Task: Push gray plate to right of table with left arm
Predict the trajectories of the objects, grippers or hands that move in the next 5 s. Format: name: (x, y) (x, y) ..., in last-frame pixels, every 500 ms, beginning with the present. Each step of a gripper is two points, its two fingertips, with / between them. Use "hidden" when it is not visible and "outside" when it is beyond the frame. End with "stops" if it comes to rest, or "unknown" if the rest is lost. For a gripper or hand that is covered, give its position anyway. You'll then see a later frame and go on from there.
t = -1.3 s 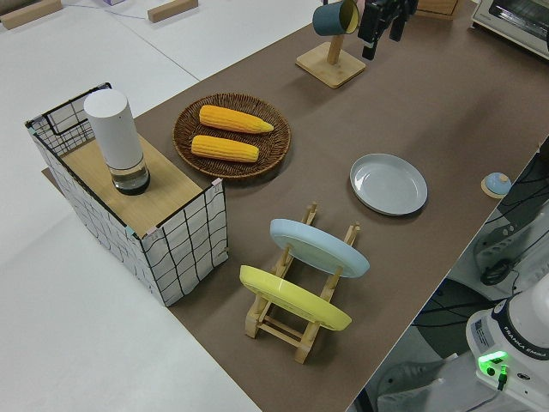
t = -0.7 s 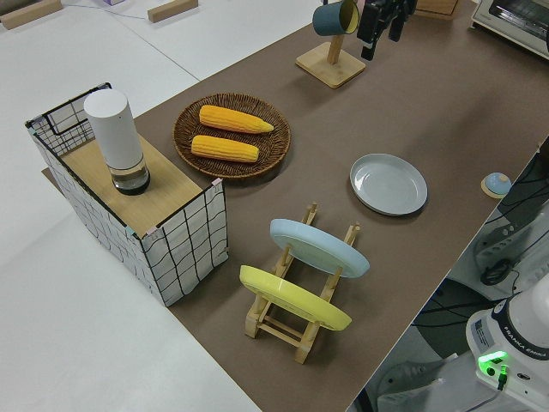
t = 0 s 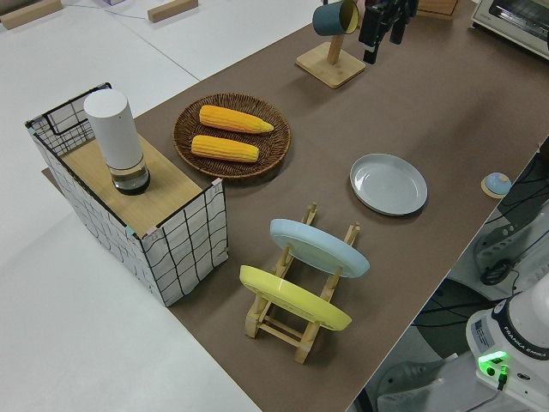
gray plate: (389, 184) (389, 184) (389, 184) (388, 184) (388, 183) (387, 180) (385, 172) (383, 164) (385, 152) (397, 135) (414, 118)
black robot gripper: (369, 63)/(395, 43) (365, 107)/(387, 88) (361, 151)/(379, 134) (359, 185)/(372, 170) (362, 199)/(370, 186) (364, 205)/(368, 195) (364, 195)/(368, 187) (364, 186)/(368, 180) (370, 174)/(374, 169) (387, 158)/(391, 154) (410, 141)/(413, 136)

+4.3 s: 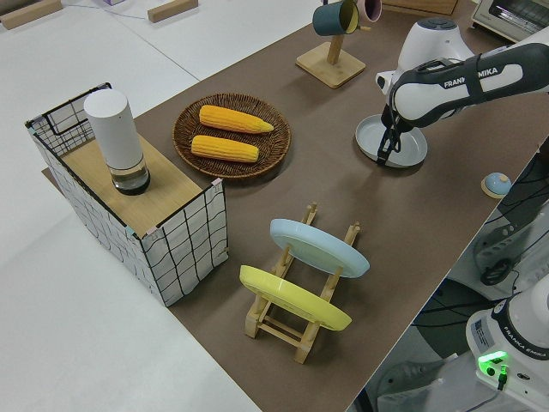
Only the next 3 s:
gray plate: (391, 141) (408, 124) (426, 106) (442, 90) stops
black robot gripper: (380, 164)/(383, 160) (402, 147)/(405, 142) (424, 129)/(427, 125) (444, 113)/(447, 107) (428, 102)/(433, 94) (411, 89)/(419, 79) (388, 73)/(407, 55)

